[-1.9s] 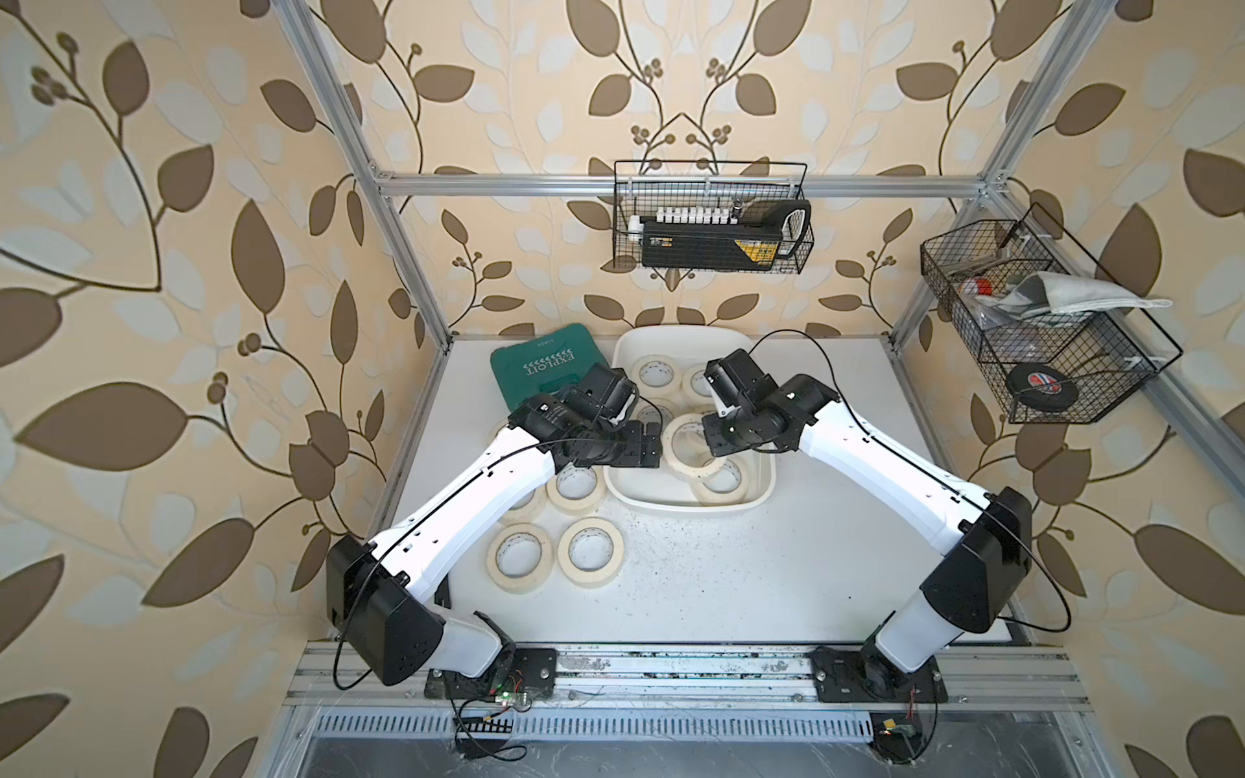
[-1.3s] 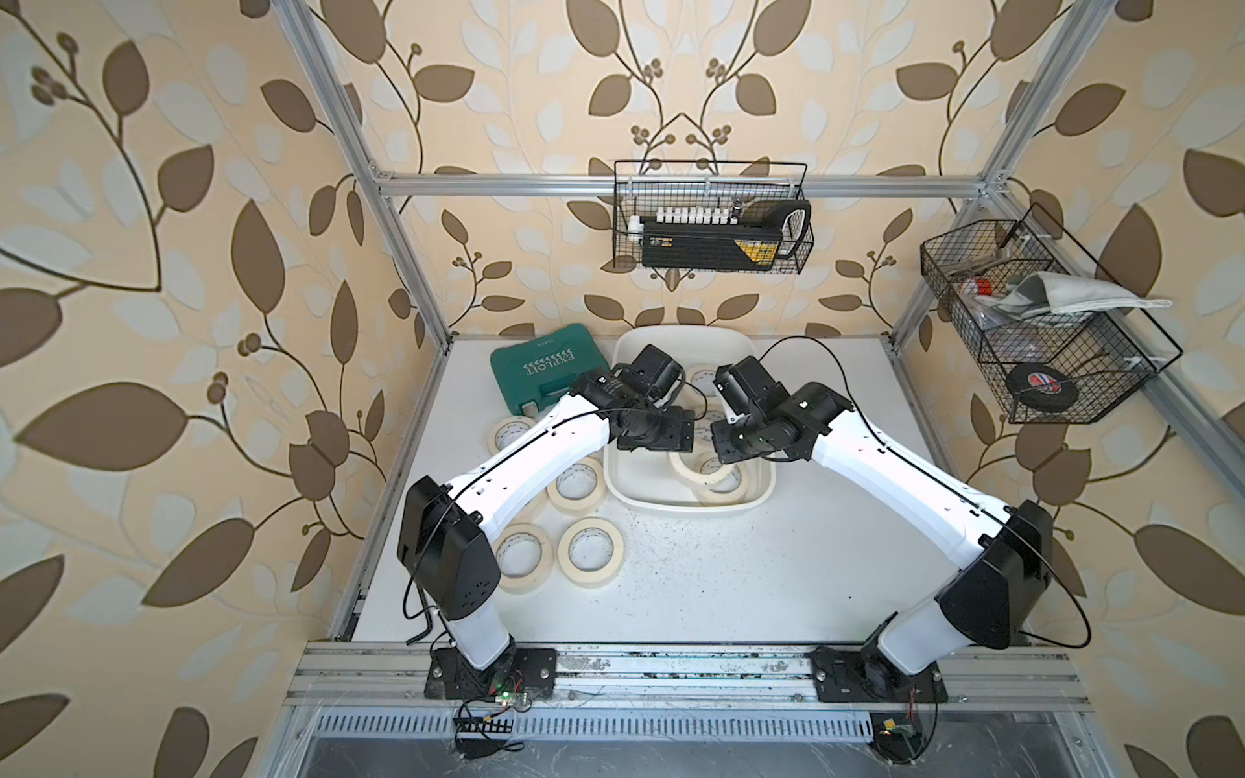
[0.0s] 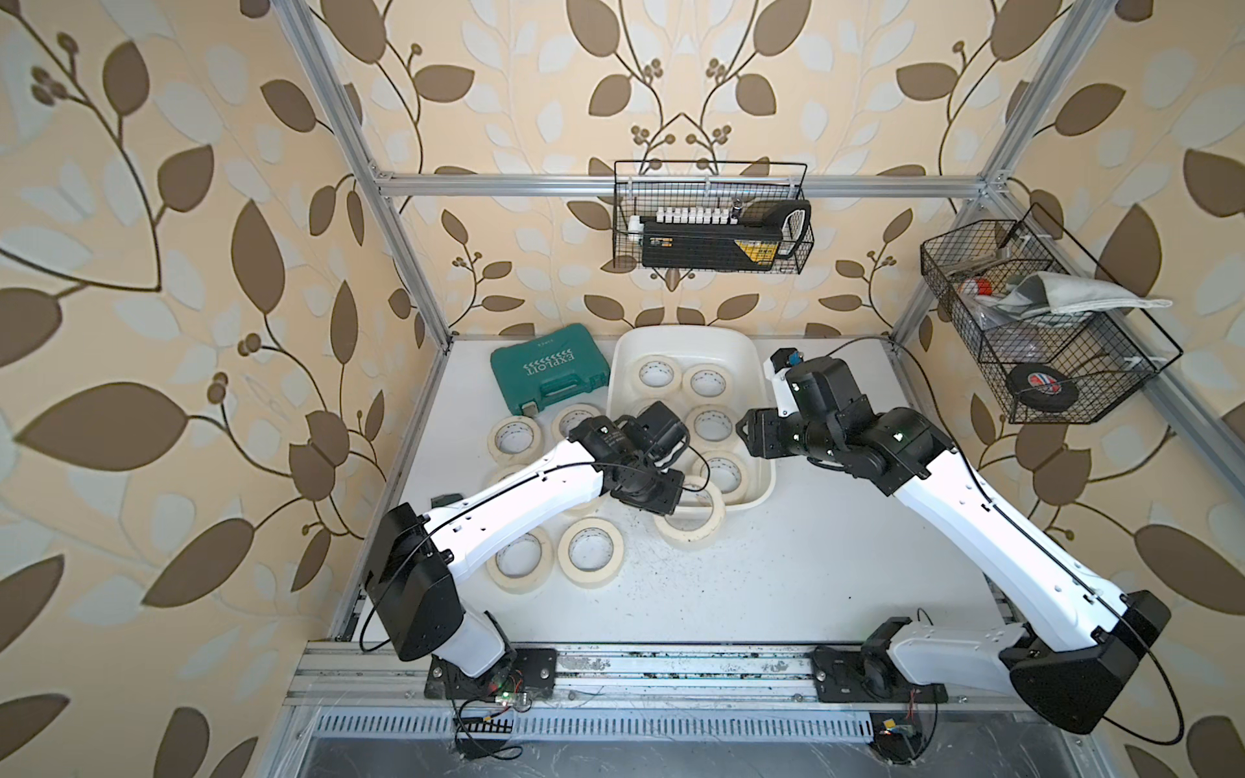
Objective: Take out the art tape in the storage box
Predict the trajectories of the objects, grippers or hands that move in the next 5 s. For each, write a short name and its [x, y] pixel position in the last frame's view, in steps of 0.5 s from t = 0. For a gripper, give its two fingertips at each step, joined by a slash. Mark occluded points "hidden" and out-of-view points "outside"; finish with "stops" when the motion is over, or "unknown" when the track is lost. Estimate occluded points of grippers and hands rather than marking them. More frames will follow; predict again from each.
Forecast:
cream masking tape roll: [689, 510] [679, 551] [669, 564] stops
left gripper: [669, 510]/[675, 498] [662, 553]/[669, 542] [655, 569]/[663, 559] [652, 568]/[661, 557] [657, 533]/[665, 516] [667, 476]/[670, 450] [675, 429]/[675, 397] [672, 428]/[673, 401] [652, 429]/[662, 413] [642, 434]/[654, 424] [644, 432]/[654, 424]

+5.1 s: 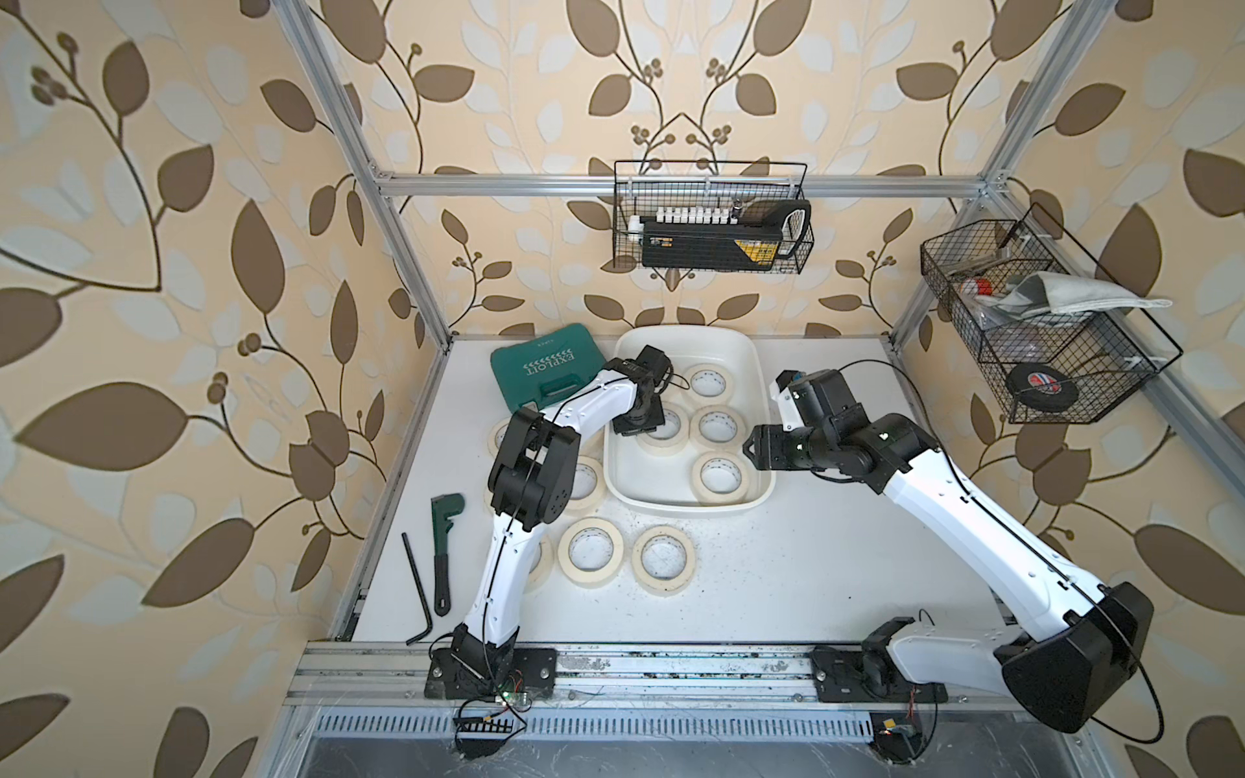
cream masking tape roll: [663, 424] [673, 424] [692, 443] [698, 449] [706, 457] [731, 471] [735, 503] [733, 539] [731, 560] stops
left gripper: [644, 432]/[654, 424] [655, 430]/[665, 422] [676, 447]/[684, 438] [682, 453]/[690, 443] [700, 456]/[709, 428] [684, 445]/[689, 407] [680, 443]/[683, 404] [682, 444]/[684, 406] [682, 445]/[685, 408] [682, 449]/[685, 412] [692, 446]/[694, 412]
right gripper: [745, 440]/[753, 469] [739, 438]/[748, 466] [717, 438]/[727, 465] [715, 436]/[725, 456] [724, 447]/[733, 459] [750, 465]/[760, 477] [752, 499]/[763, 510] [747, 536]/[758, 548] [742, 560]/[753, 571] [741, 551]/[751, 567] [757, 530]/[763, 558]

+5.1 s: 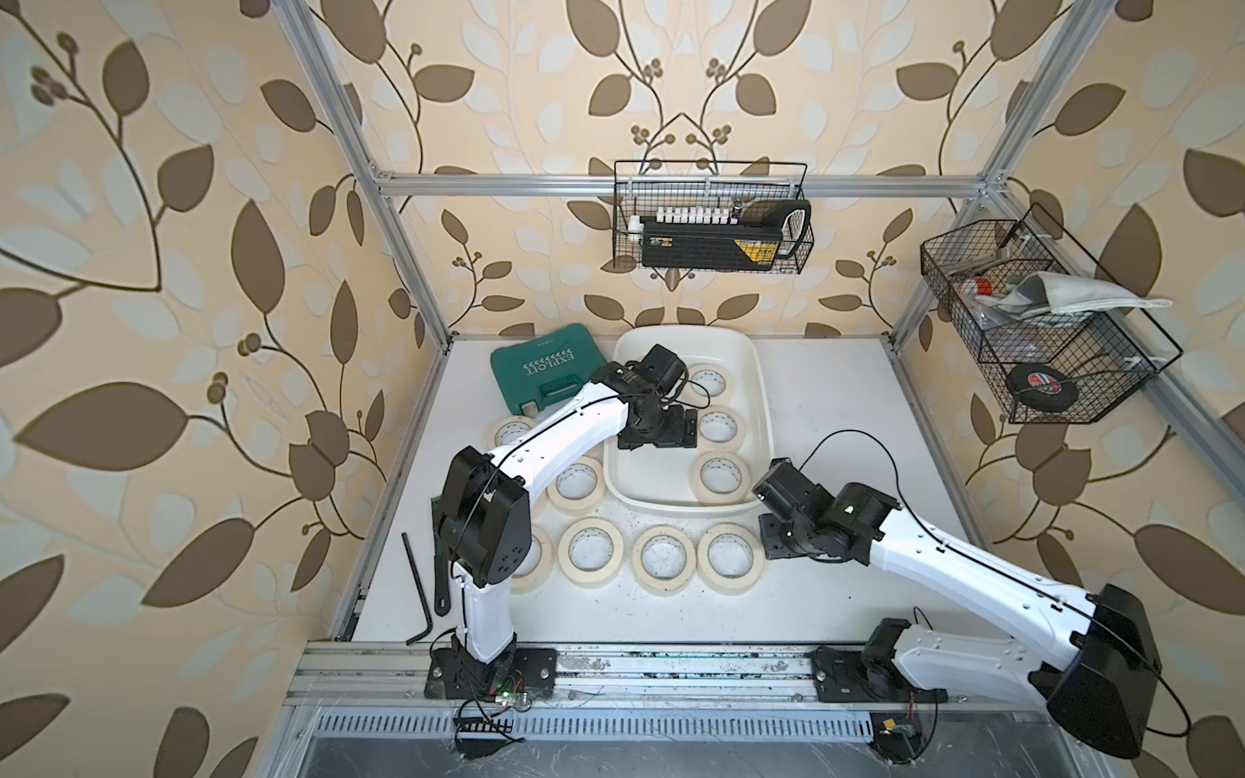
cream masking tape roll: [720, 477] [720, 477] [718, 477] [717, 477] [712, 476] [704, 475] [698, 475] [700, 475] [706, 465] [741, 430] [778, 412]
left gripper: [694, 445]/[696, 412] [700, 455]/[702, 424] [697, 466]/[702, 444] [694, 476]/[702, 465] [690, 479]/[699, 470] [686, 475]/[695, 466] [683, 473]/[691, 463] [684, 471]/[692, 463] [696, 469]/[705, 442] [675, 462]/[681, 424] [674, 470]/[680, 432]
right gripper: [761, 525]/[766, 556] [776, 512]/[784, 545] [781, 507]/[788, 540] [786, 503]/[792, 535] [773, 491]/[780, 521] [749, 473]/[758, 500] [724, 456]/[736, 481] [716, 457]/[727, 474] [722, 455]/[731, 467] [759, 427]/[769, 437] [790, 412]/[799, 421]

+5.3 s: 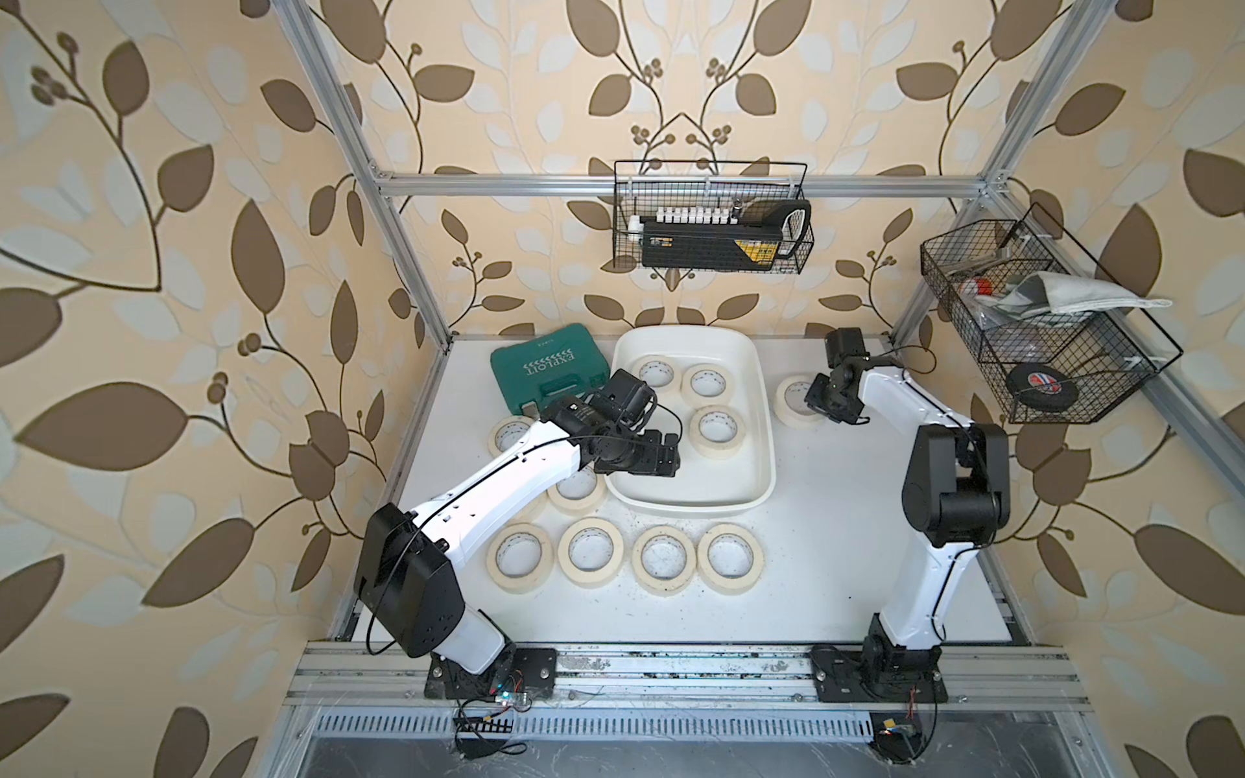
cream masking tape roll: [718, 428] [718, 428] [718, 428] [718, 428] [718, 428] [718, 428] [715, 429] [697, 433] [679, 433] [670, 441] [661, 453]
left gripper: [673, 475]/[679, 438] [674, 475]/[679, 438] [678, 471]/[681, 435] [686, 453]/[688, 418] [696, 433]/[697, 400] [703, 425]/[705, 397] [698, 428]/[704, 409] [677, 437]/[685, 428] [658, 434]/[666, 426] [649, 440]/[657, 433] [642, 451]/[649, 443]
right gripper: [809, 403]/[817, 412] [799, 399]/[808, 409] [797, 393]/[807, 406] [807, 375]/[815, 392] [808, 400]/[816, 418] [801, 432]/[811, 451] [797, 435]/[809, 454] [777, 432]/[788, 452] [748, 420]/[758, 442] [711, 420]/[722, 443] [671, 425]/[683, 448]

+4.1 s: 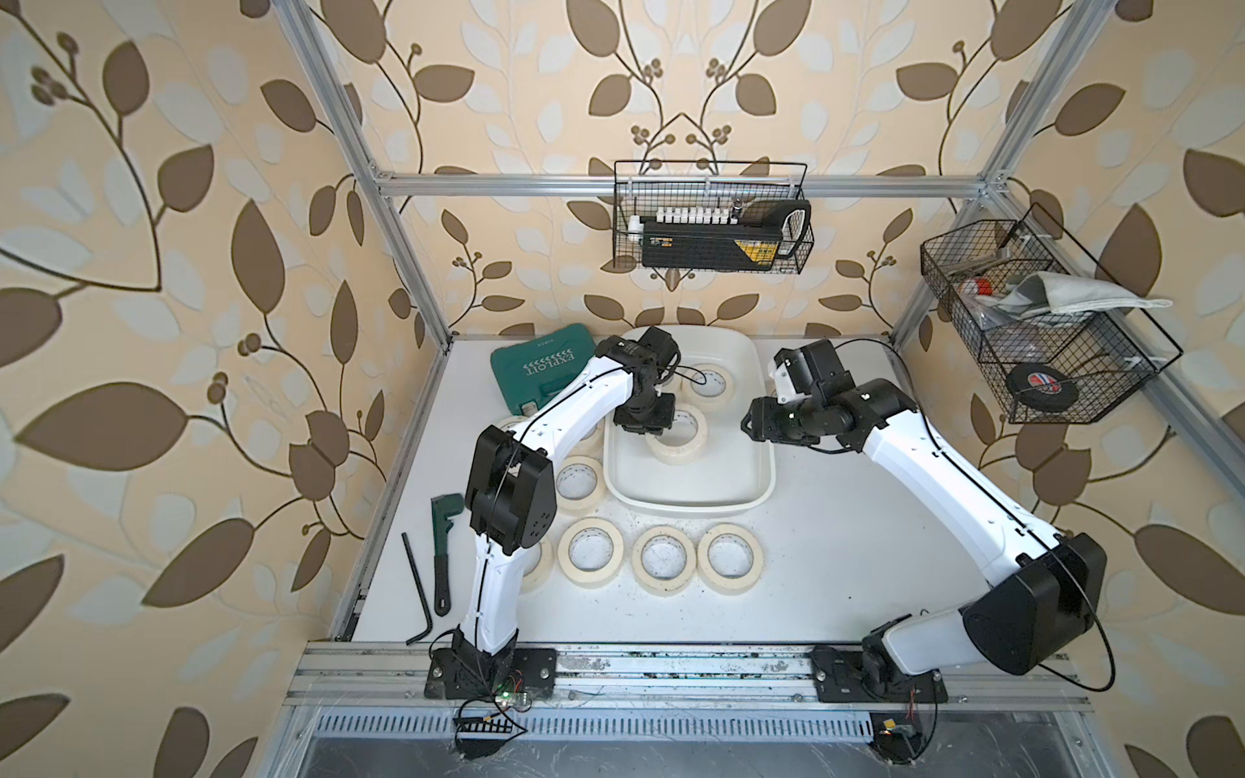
cream masking tape roll: [677, 432] [668, 443] [659, 455] [659, 457] [672, 448] [747, 397] [819, 393] [838, 401] [843, 403] [847, 406] [839, 399]
left gripper: [656, 432]/[663, 424] [648, 442]/[656, 435] [640, 453]/[648, 445] [651, 453]/[658, 429] [659, 452]/[665, 415] [657, 447]/[661, 408] [657, 450]/[660, 411] [657, 451]/[659, 412] [659, 453]/[662, 414] stops
right gripper: [743, 416]/[753, 440] [703, 421]/[714, 444] [663, 426]/[675, 449] [671, 436]/[680, 453] [691, 434]/[698, 445] [769, 392]/[777, 402] [839, 393]/[847, 402] [853, 402]/[861, 412] [859, 403]/[867, 413] [863, 404]/[871, 414] [851, 397]/[859, 407]

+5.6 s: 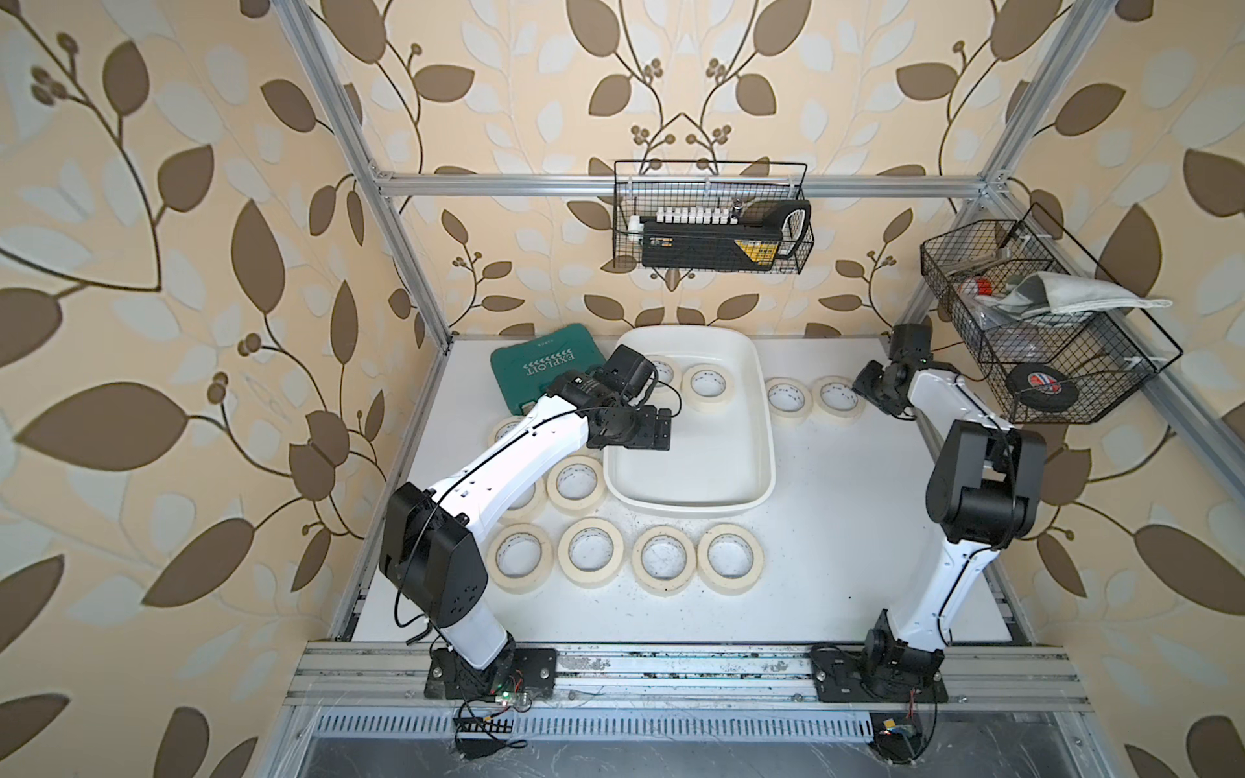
cream masking tape roll: [656, 375] hidden [656, 375] [656, 375] [656, 375] [656, 376] [656, 380] [663, 383] [672, 378] [688, 393] [696, 431]
left gripper: [667, 449]/[671, 412] [685, 412]/[688, 375] [690, 385]/[691, 352] [680, 381]/[684, 354] [665, 387]/[677, 367] [654, 392]/[672, 377] [646, 398]/[664, 385] [647, 396]/[656, 386] [653, 389]/[662, 381] [669, 401]/[677, 393] [678, 437]/[686, 427]
right gripper: [854, 383]/[864, 399] [847, 372]/[855, 389] [820, 383]/[829, 403] [799, 399]/[809, 420] [791, 408]/[802, 430] [786, 414]/[798, 436] [786, 414]/[798, 436] [786, 414]/[798, 436] [790, 414]/[801, 436] [789, 413]/[801, 436] [759, 420]/[771, 444]

